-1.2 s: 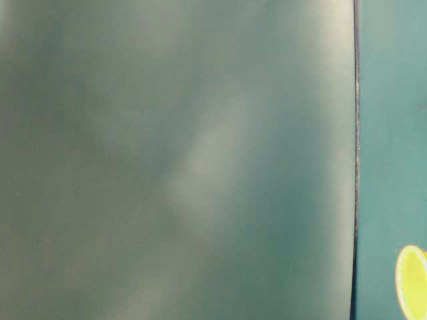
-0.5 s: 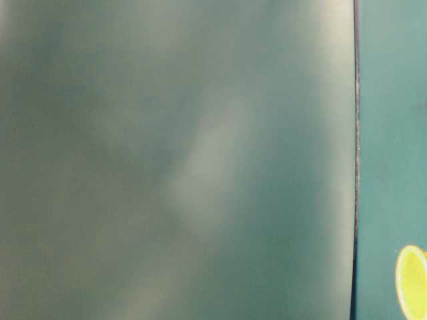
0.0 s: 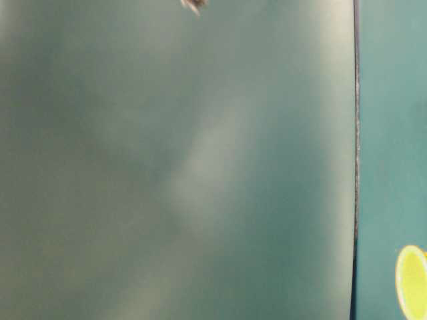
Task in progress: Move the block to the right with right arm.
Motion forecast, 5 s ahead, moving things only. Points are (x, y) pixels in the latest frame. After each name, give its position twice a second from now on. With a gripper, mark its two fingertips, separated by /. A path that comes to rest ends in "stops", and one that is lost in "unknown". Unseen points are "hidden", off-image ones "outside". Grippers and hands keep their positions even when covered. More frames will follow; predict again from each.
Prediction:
orange block: hidden hidden hidden hidden hidden hidden hidden hidden (324, 45) (314, 16) hidden
black robot gripper: (198, 13)/(205, 6) (265, 69)/(273, 62) (338, 95)/(349, 91) (403, 98)/(416, 94) outside outside outside outside (305, 60)/(325, 55) (294, 32)/(314, 25) outside

